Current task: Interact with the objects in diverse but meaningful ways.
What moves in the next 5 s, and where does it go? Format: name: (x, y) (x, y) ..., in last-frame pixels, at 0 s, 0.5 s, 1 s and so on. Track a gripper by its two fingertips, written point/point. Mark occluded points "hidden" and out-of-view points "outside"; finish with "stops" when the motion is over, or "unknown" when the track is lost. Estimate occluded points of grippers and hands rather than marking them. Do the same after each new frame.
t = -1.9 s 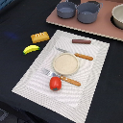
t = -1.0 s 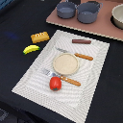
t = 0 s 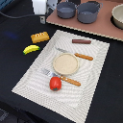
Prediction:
toy bread loaf: (40, 37) (40, 37) (40, 37) (40, 37) (40, 38) (41, 38) (42, 37) (45, 31) (51, 29) (55, 30) (56, 39)
gripper: (44, 19)/(47, 9) (42, 25)/(44, 15) (42, 32)/(41, 22) (41, 39)/(39, 29) (41, 42)/(40, 32) (42, 39)/(41, 34) (42, 38)/(41, 33) (45, 29)/(44, 24) (51, 28)/(50, 23) (55, 28)/(54, 23) (57, 38)/(56, 33)

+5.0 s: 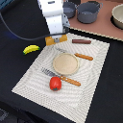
toy bread loaf: (56, 39) (59, 50) (64, 56) (68, 62) stops
gripper: (57, 38)/(56, 33) (59, 49)/(58, 43) (64, 57)/(63, 50) (69, 62)/(68, 55) (72, 63)/(70, 53) (86, 53)/(81, 41) (90, 45)/(84, 33) (88, 42)/(82, 31) (82, 43)/(81, 32) (81, 43)/(82, 32) (80, 46)/(81, 35)

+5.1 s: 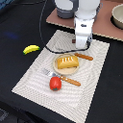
brown toy sausage: (81, 42) (83, 41) (85, 40) (87, 36) (90, 26) (84, 24) (72, 29) (62, 36) (55, 41) (51, 42) (47, 44)
gripper: (79, 46)/(80, 35) (79, 46)/(80, 38) (80, 43)/(80, 41) (88, 37)/(88, 34) (90, 22)/(91, 20) (81, 21)/(81, 19) (68, 27)/(69, 25) (58, 34)/(59, 32) (51, 39)/(52, 37) (47, 40)/(48, 38) (43, 42)/(44, 40)

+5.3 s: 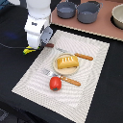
yellow toy banana: (31, 49) (31, 49) (31, 49) (31, 49) (31, 49) (31, 49) (31, 49) (31, 49) (29, 47) (26, 44) (24, 42)
gripper: (42, 43)/(43, 40) (40, 45)/(45, 36) (35, 41)/(41, 31) (30, 44)/(34, 33) (30, 47)/(30, 36) (30, 51)/(30, 40) (30, 53)/(30, 42) (29, 53)/(29, 45) (28, 51)/(27, 48) (25, 48)/(25, 46) (21, 41)/(21, 39)

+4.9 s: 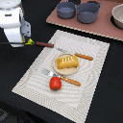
yellow toy banana: (25, 42) (23, 43) (24, 48) (28, 57) (29, 66) (28, 70) (26, 74) stops
gripper: (22, 42)/(22, 40) (20, 42)/(19, 40) (20, 48)/(19, 46) (24, 57)/(24, 54) (26, 67)/(25, 64) (23, 73)/(23, 70) (22, 77)/(22, 68) (25, 72)/(24, 58) (32, 70)/(30, 55) (43, 68)/(39, 53) (55, 71)/(49, 56)

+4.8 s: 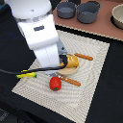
red toy tomato: (56, 84) (56, 84) (56, 84) (56, 84) (56, 84) (56, 84) (55, 84) (54, 84) (54, 84) (54, 84) (58, 80)
gripper: (50, 69)/(45, 54) (60, 73)/(52, 58) (58, 79)/(54, 64) (51, 81)/(59, 65) (47, 83)/(63, 72) (45, 83)/(64, 78) (43, 84)/(62, 80) (41, 85)/(60, 82) (42, 85)/(60, 84) (48, 85)/(59, 84) (51, 80)/(63, 79)

